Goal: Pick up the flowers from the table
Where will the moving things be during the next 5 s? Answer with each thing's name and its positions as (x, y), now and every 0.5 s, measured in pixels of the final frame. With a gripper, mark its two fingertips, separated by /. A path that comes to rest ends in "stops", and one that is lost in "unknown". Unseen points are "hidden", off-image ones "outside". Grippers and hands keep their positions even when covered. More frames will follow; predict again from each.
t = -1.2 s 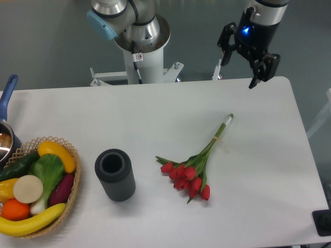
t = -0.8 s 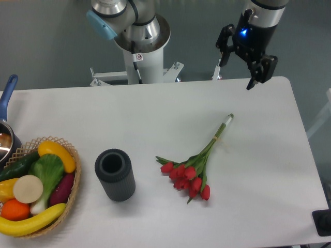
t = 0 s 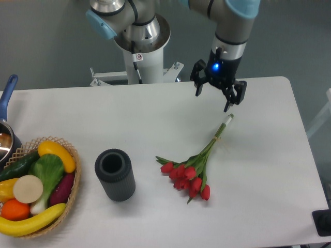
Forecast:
bouquet of red tulips: (195, 165) (195, 165) (195, 165) (195, 165) (195, 165) (195, 165) (196, 165) (197, 164) (193, 160) (181, 151) (169, 142)
gripper: (224, 109)/(198, 95) (217, 127)/(192, 113) (222, 148)/(198, 136) (220, 156)/(197, 143) (217, 161)/(194, 148) (211, 159)/(197, 151) (209, 158)/(201, 154) (214, 157)/(207, 153) (210, 154)/(201, 150) (186, 146)/(175, 141) (180, 139)/(169, 133)

